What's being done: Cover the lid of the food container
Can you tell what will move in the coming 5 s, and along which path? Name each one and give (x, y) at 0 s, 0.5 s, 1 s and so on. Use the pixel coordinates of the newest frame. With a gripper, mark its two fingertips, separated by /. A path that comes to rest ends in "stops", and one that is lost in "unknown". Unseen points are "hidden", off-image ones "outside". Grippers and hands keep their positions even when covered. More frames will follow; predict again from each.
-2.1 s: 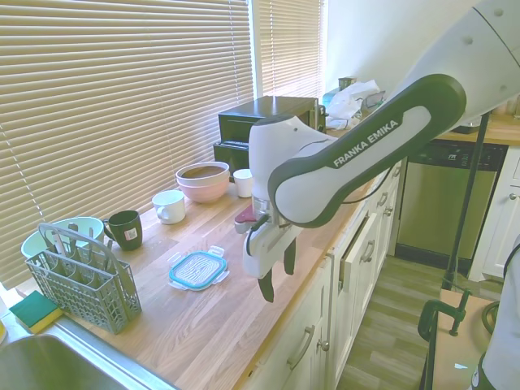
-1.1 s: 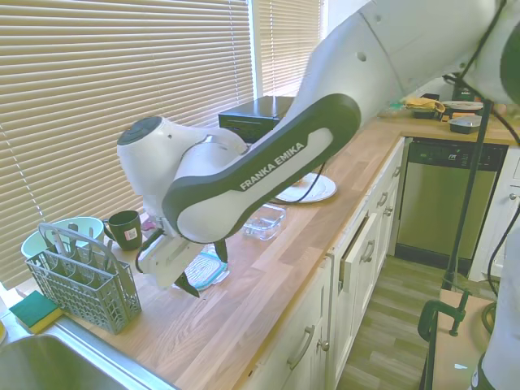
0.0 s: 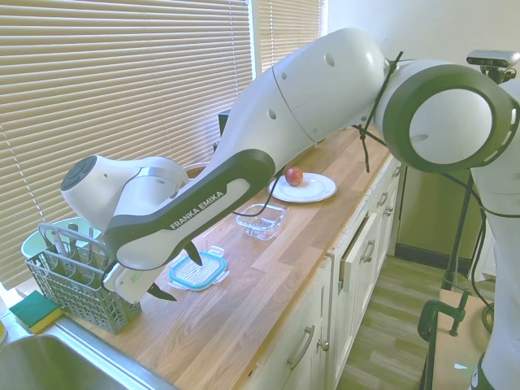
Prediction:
clear lid with blue rim: (197, 270) (197, 270) (197, 270) (197, 270) (200, 268) (205, 264) (210, 261) (212, 261) (210, 257) (207, 256) (204, 255)
robot gripper: (175, 300)/(201, 264) (178, 297)/(202, 262) (181, 295)/(203, 261) (184, 292)/(205, 259) (186, 288)/(203, 259) (192, 284)/(202, 266) (197, 279)/(201, 271) (198, 276)/(200, 273) (194, 267)/(196, 263) (196, 254)/(199, 250) (198, 242)/(201, 238)

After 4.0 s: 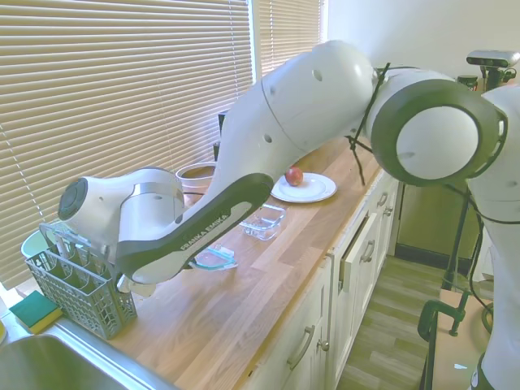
clear lid with blue rim: (210, 257) (207, 256) (204, 255) (204, 254) (214, 243) (229, 227) (242, 214) (248, 206) (248, 209) (248, 209) (251, 206)
robot gripper: (194, 267)/(196, 263) (196, 254)/(199, 250) (198, 242)/(201, 238) (199, 234)/(203, 230) (209, 223)/(213, 219) (225, 208)/(229, 204) (240, 195)/(244, 191) (246, 188)/(249, 184) (245, 190)/(248, 187) (247, 190)/(250, 187) (252, 186)/(256, 183)

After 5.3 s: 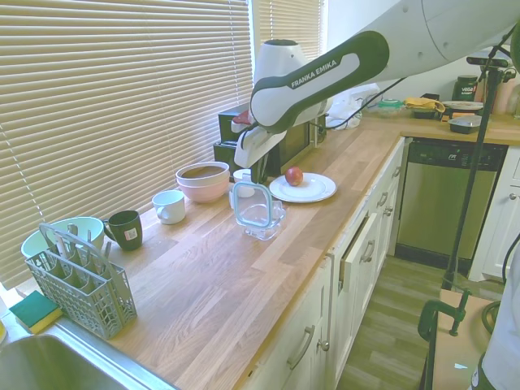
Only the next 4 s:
robot gripper: (256, 184)/(259, 181) (264, 181)/(267, 178) (270, 181)/(273, 179) (274, 185)/(277, 182) (275, 191)/(278, 188) (277, 197)/(279, 195) (276, 201)/(279, 197) (273, 203)/(279, 199) (270, 194)/(281, 188)

